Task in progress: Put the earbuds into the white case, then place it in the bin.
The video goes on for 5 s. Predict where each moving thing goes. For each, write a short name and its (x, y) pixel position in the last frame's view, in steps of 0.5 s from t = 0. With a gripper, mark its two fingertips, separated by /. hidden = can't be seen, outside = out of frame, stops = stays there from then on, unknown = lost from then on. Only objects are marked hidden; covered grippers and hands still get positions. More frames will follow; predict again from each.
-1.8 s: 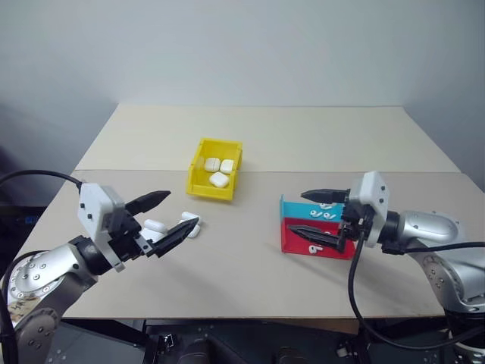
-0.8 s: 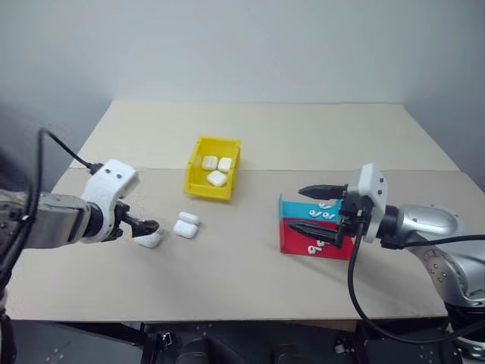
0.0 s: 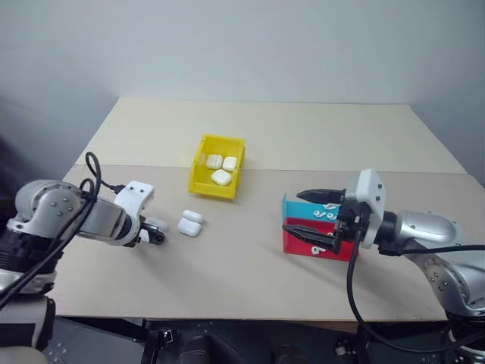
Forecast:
white earbud case: (153, 231) (157, 229) (185, 187) (227, 172) (264, 195) (263, 206) (262, 206) (273, 197) (283, 187) (283, 189) (282, 192)
white earbud: (315, 249) (315, 249) (315, 249) (315, 249) (315, 249) (315, 249) (317, 253) (305, 211) (293, 169) (289, 172) (287, 184)
left gripper: (141, 230)/(164, 238) (148, 231)/(169, 237) (180, 190)/(200, 199) (224, 172)/(243, 190) (261, 189)/(278, 219) (259, 199)/(277, 231) (259, 199)/(276, 231) (269, 190)/(287, 222) (280, 181)/(298, 213) (280, 183)/(298, 214) (278, 186)/(295, 216)
right gripper: (296, 195)/(282, 227) (296, 194)/(281, 226) (301, 196)/(292, 231) (310, 212)/(304, 243) (319, 236)/(313, 258) (318, 242)/(315, 259) (316, 249)/(314, 256) (307, 207)/(301, 216) (298, 165)/(288, 175) (293, 167)/(283, 177) (289, 168)/(281, 196)

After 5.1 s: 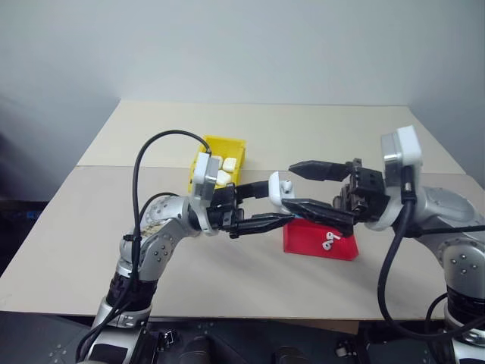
white earbud case: (282, 193) (281, 186) (277, 188) (277, 190) (276, 191) (274, 191) (273, 190) (272, 191) stops
white earbud: (286, 187) (286, 179) (281, 180) (280, 183) (280, 183) (278, 182) (277, 182) (276, 183) stops
white earbud: (328, 245) (328, 245) (328, 245) (328, 245) (328, 245) (320, 242) (313, 240) (310, 240) (310, 240) (309, 240) (306, 232)
left gripper: (278, 187)/(295, 217) (277, 181)/(296, 211) (274, 183)/(293, 212) (273, 184)/(293, 215) (272, 185)/(292, 215) (270, 185)/(290, 215) (269, 184)/(289, 215) (268, 185)/(287, 215) stops
right gripper: (289, 168)/(281, 201) (320, 169)/(314, 200) (322, 231)/(332, 254) (325, 236)/(333, 252) (325, 239)/(330, 249) (320, 236)/(322, 244) (316, 233)/(314, 241) (314, 227)/(314, 251) (312, 229)/(312, 248) (310, 235)/(309, 245) (307, 228)/(305, 236)

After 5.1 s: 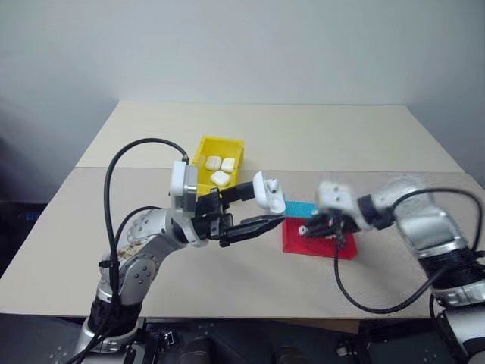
white earbud case: (269, 193) (273, 189) (278, 187) (280, 188) (280, 187) (270, 184) (267, 185) (266, 185) (265, 184) (263, 185) (261, 186)
white earbud: (274, 185) (278, 181) (282, 180) (283, 180) (283, 180) (274, 177) (270, 177) (269, 177) (268, 177) (265, 177) (263, 177)
white earbud: (305, 231) (313, 182) (301, 174) (289, 184) (305, 168) (308, 221) (311, 236) stops
left gripper: (265, 187)/(286, 218) (269, 184)/(289, 215) (275, 182)/(294, 212) (276, 183)/(296, 212) (276, 182)/(295, 211) (266, 180)/(286, 208) (263, 180)/(284, 207) (262, 180)/(283, 207) (261, 180)/(283, 206) (259, 180)/(281, 206) (257, 181)/(280, 206)
right gripper: (306, 225)/(304, 234) (314, 177)/(307, 188) (304, 169)/(294, 182) (293, 178)/(282, 192) (308, 163)/(299, 175) (309, 217)/(305, 226) (312, 231)/(310, 240) (314, 217)/(312, 230) (316, 189)/(314, 209) (318, 198)/(321, 211) (314, 203)/(319, 214)

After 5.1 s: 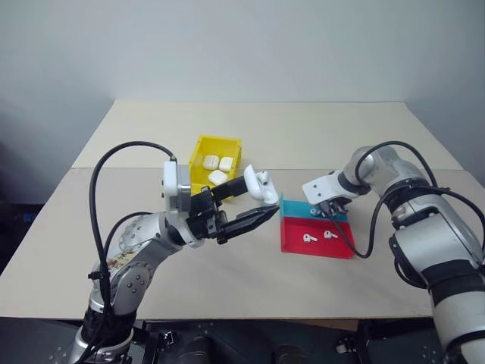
white earbud case: (261, 186) (259, 186) (260, 187) (260, 187) (259, 187) (257, 185) (256, 186) (262, 185) (279, 181) (298, 176) (296, 179)
white earbud: (263, 177) (261, 177) (262, 179) (262, 179) (261, 178) (259, 177) (258, 177) (264, 177) (281, 172) (300, 168) (300, 171)
white earbud: (316, 212) (314, 211) (311, 210) (308, 210) (307, 210) (306, 210) (305, 209) (309, 198) (317, 170) (311, 169) (307, 177)
left gripper: (257, 181)/(280, 206) (255, 181)/(278, 206) (256, 182)/(278, 208) (256, 182)/(279, 209) (255, 181)/(277, 207) (253, 180)/(276, 206) (252, 180)/(275, 206) (257, 180)/(281, 206) (274, 177)/(296, 203) (293, 172)/(316, 198) (293, 176)/(314, 202)
right gripper: (313, 204)/(318, 215) (312, 206)/(316, 214) (310, 206)/(312, 213) (309, 206)/(308, 213) (307, 206)/(307, 213) (306, 206)/(307, 214) (305, 205)/(306, 214) (310, 192)/(309, 201) (321, 161)/(315, 172) (317, 159)/(310, 171) (312, 169)/(304, 181)

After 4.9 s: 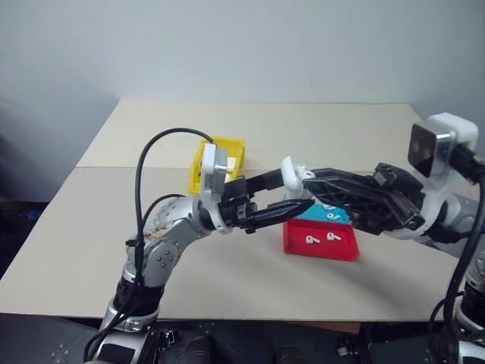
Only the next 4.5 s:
white earbud case: (296, 178) (297, 180) (296, 180) (296, 183) (294, 182) (294, 180) (297, 180) (268, 164) (240, 148) (211, 137)
white earbud: (306, 179) (313, 171) (305, 177) (305, 182) (304, 184) (303, 186) (309, 188) hidden hidden hidden
left gripper: (293, 175)/(314, 202) (293, 177)/(314, 204) (292, 178)/(314, 203) (292, 180)/(313, 206) (291, 180)/(311, 203) (291, 177)/(308, 201) (293, 175)/(310, 200) (262, 162)/(281, 179) (232, 149)/(252, 158) (203, 139)/(222, 143)
right gripper: (311, 171)/(302, 183) (319, 162)/(311, 174) (310, 168)/(302, 180) (308, 174)/(300, 187) (304, 175)/(300, 193) (305, 169)/(306, 191) (327, 145)/(325, 150) (323, 145)/(320, 149) (318, 144)/(316, 148) (311, 147)/(309, 151)

